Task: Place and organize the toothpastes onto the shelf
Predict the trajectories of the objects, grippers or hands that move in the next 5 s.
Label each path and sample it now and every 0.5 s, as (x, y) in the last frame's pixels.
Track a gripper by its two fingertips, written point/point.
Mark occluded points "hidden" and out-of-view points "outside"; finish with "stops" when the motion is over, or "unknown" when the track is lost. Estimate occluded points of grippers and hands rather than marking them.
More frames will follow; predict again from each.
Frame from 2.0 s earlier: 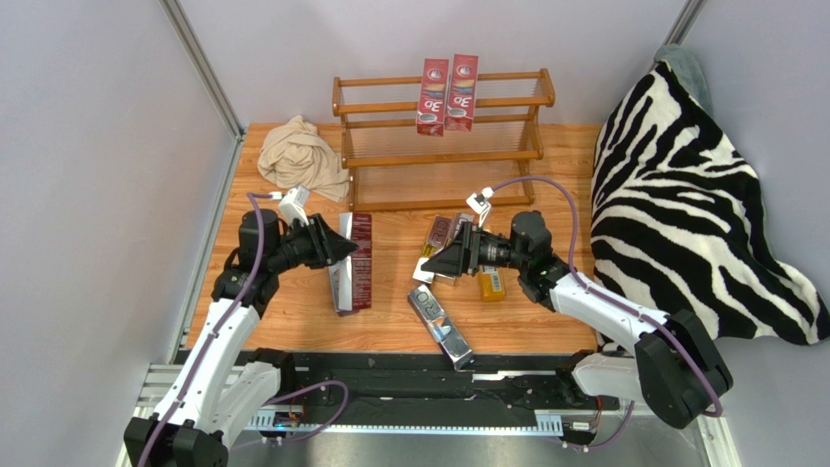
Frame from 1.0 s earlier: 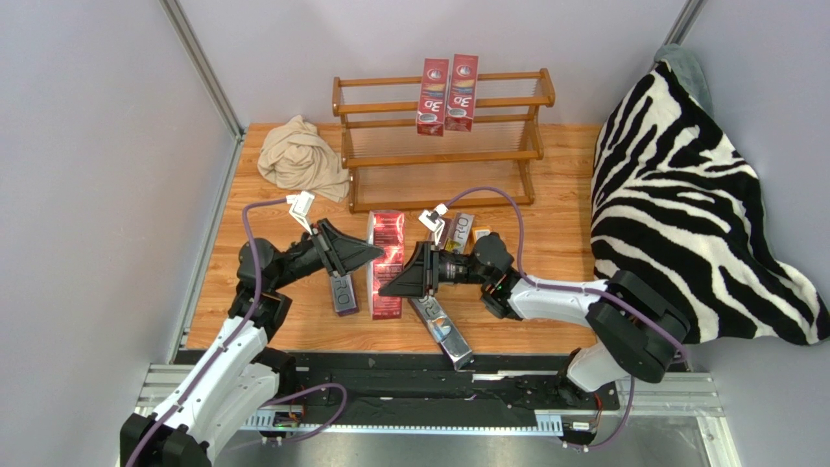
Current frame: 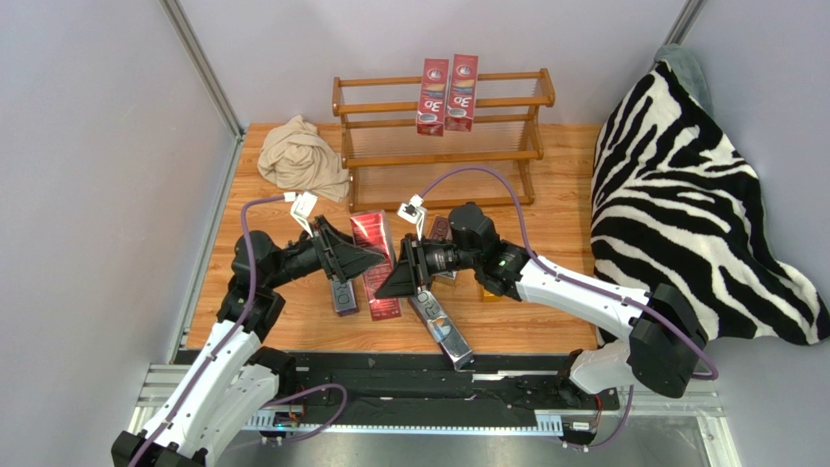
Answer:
red toothpaste box: (376, 265) (380, 272) (377, 255) (373, 216) (378, 207) (380, 206) (381, 209) (397, 199) (447, 142) (495, 82) (507, 85)
robot's left gripper: (376, 247)/(384, 256) (379, 252)/(383, 257) (373, 231)/(375, 235) (363, 194)/(363, 198) (373, 184)/(371, 189) (376, 185)/(374, 190) (374, 181)/(371, 194) (363, 202)/(377, 213) (347, 222)/(369, 232) (347, 233)/(369, 242) (347, 239)/(368, 247)
robot's right gripper: (375, 295)/(379, 290) (380, 303)/(386, 295) (414, 283)/(428, 265) (433, 275)/(438, 262) (417, 262)/(418, 247) (408, 251)/(407, 243) (405, 251)/(405, 245) (416, 240)/(420, 237) (464, 173)/(469, 176) (508, 108)/(512, 117) (510, 101)/(512, 113)

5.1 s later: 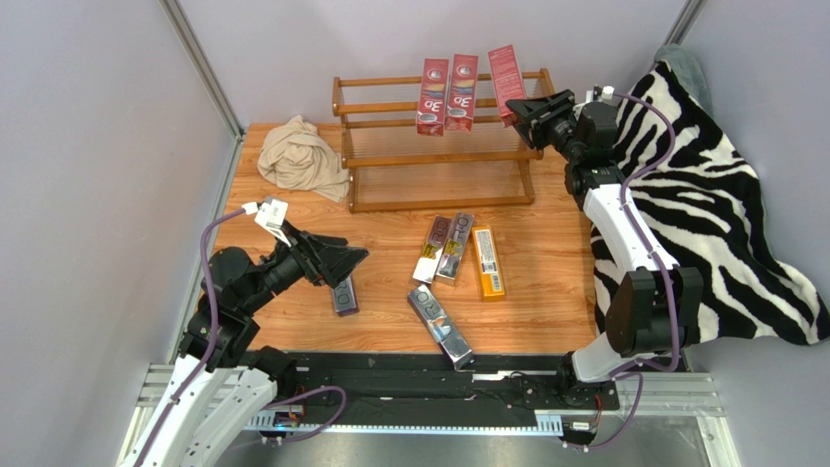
red toothpaste box: (508, 86) (505, 86) (498, 84) (490, 83) (491, 85) stops
robot's left gripper: (347, 240)/(367, 248) (346, 242)/(365, 251) (346, 243)/(365, 252) (347, 245)/(366, 253) (347, 247)/(366, 255) (348, 251)/(367, 258) (348, 253)/(368, 259) (340, 260)/(365, 260) (324, 274)/(355, 266) (328, 284)/(357, 276) (334, 287)/(354, 282)
robot's right gripper: (510, 102)/(512, 114) (507, 101)/(508, 114) (503, 99)/(503, 111) (493, 99)/(494, 111) (492, 102)/(492, 120) (497, 95)/(496, 122) (505, 108)/(503, 135) (511, 145)/(518, 166) (508, 232)/(527, 249) (504, 254)/(525, 271) (494, 265)/(514, 280)

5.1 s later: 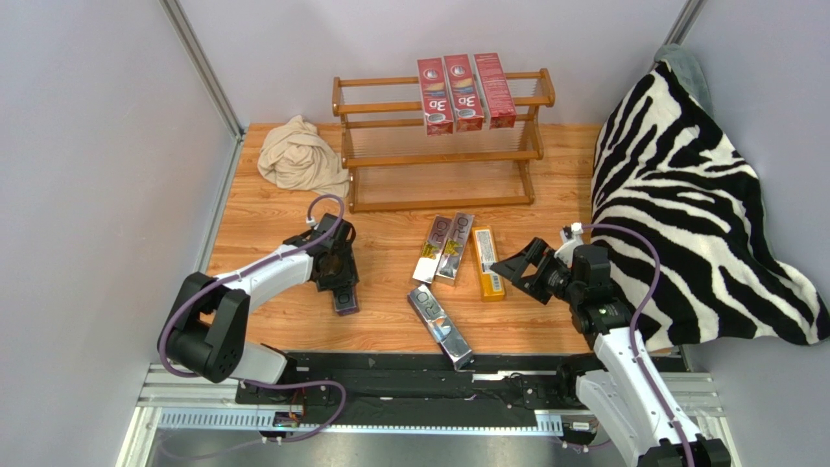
silver and purple toothpaste box: (342, 276) (356, 270) (374, 259) (388, 259) (393, 257) (396, 257) (410, 255) (407, 247) (395, 258) (384, 263) (381, 255)
robot's left gripper: (335, 287)/(353, 282) (350, 279)/(366, 274) (373, 275)/(389, 270) (386, 271)/(401, 266) (391, 269)/(406, 264) (382, 268)/(402, 262) (360, 251)/(386, 248) (386, 249)/(398, 257) (398, 253)/(403, 265) (397, 260)/(399, 267) (393, 250)/(395, 255)
robot's right gripper: (491, 267)/(511, 281) (448, 288)/(468, 292) (399, 294)/(421, 293) (387, 291)/(409, 290) (386, 286)/(396, 287) (389, 287)/(398, 288) (403, 286)/(411, 286) (405, 286)/(410, 282) (399, 298)/(402, 294) (397, 307)/(399, 302) (403, 296)/(409, 283)

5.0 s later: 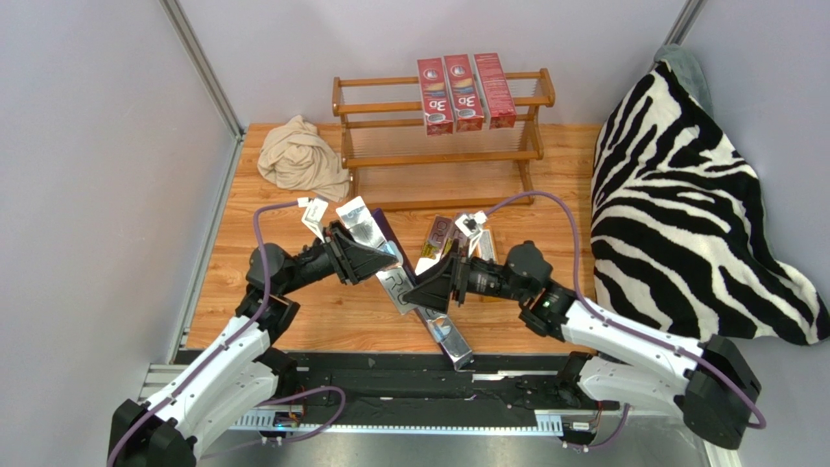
silver and purple toothpaste box: (381, 256) (376, 237) (375, 232) (375, 232) (382, 232) (400, 230) (421, 210) (434, 175) (443, 158) (453, 144) (459, 140)
robot's left gripper: (393, 250)/(395, 255) (386, 226)/(387, 229) (386, 224)/(387, 227) (387, 224)/(388, 227) (390, 226)/(392, 232) (360, 247)/(378, 251) (337, 264)/(360, 265) (337, 265)/(361, 266) (339, 268)/(361, 270) (340, 273)/(361, 276) (341, 281)/(360, 284)
robot's right gripper: (403, 296)/(409, 283) (429, 285)/(438, 273) (418, 282)/(426, 272) (408, 275)/(412, 270) (409, 273)/(412, 270) (419, 265)/(424, 266) (435, 231)/(440, 235) (444, 201)/(448, 207) (449, 176)/(451, 183) (455, 162)/(456, 171) (460, 158)/(460, 166)

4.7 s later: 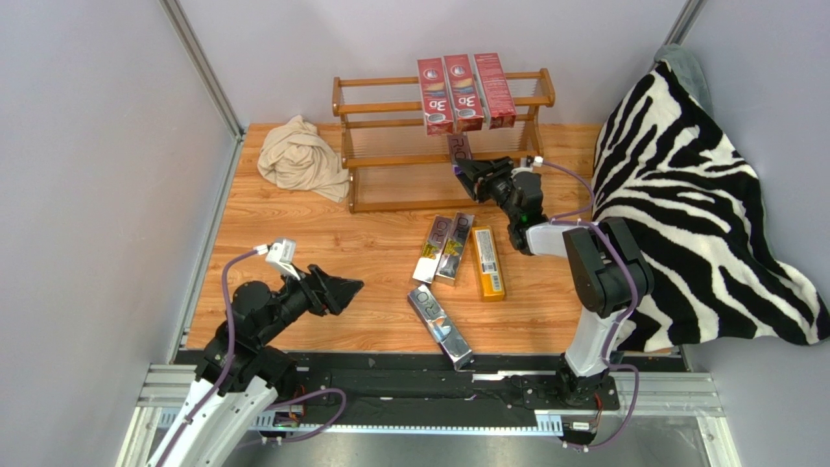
silver and purple toothpaste box: (441, 327) (441, 327) (441, 327) (441, 327) (441, 327) (440, 327) (438, 327) (438, 327) (439, 327) (438, 323) (430, 309)
robot's left gripper: (341, 278)/(361, 281) (340, 283)/(360, 286) (340, 285)/(359, 288) (342, 287)/(363, 288) (345, 287)/(368, 287) (347, 289)/(370, 289) (349, 291)/(371, 291) (349, 295)/(372, 294) (354, 293)/(376, 292) (365, 296)/(385, 293) (385, 296)/(405, 296)
robot's right gripper: (459, 159)/(459, 167) (461, 155)/(460, 168) (461, 151)/(460, 176) (463, 184)/(466, 208) (468, 247)/(493, 256) (445, 328)/(479, 319) (437, 332)/(471, 321) (428, 344)/(461, 330) (437, 349)/(459, 339) (443, 346)/(460, 338) (431, 335)/(448, 326)

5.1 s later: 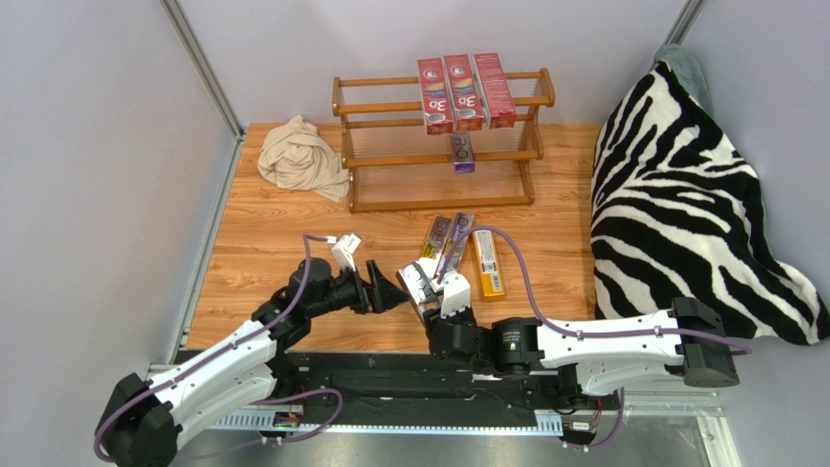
silver and purple toothpaste box: (428, 306) (427, 304) (425, 299) (422, 291) (420, 263) (429, 241) (426, 241) (422, 246) (425, 243) (427, 240) (435, 237)
robot's left gripper: (390, 295)/(409, 296) (411, 292)/(428, 293) (416, 285)/(426, 285) (413, 276)/(421, 277) (412, 244)/(416, 246) (426, 221)/(426, 225) (423, 223)/(422, 228) (421, 227)/(420, 232) (424, 222)/(421, 227) (425, 220)/(421, 226) (407, 245)/(417, 251)
robot's right gripper: (430, 333)/(447, 325) (426, 333)/(443, 324) (423, 327)/(441, 319) (418, 321)/(455, 306) (452, 310)/(478, 299) (451, 304)/(472, 294) (435, 287)/(454, 278) (435, 276)/(443, 271) (434, 279)/(443, 273) (438, 278)/(443, 275) (438, 273)/(445, 273)

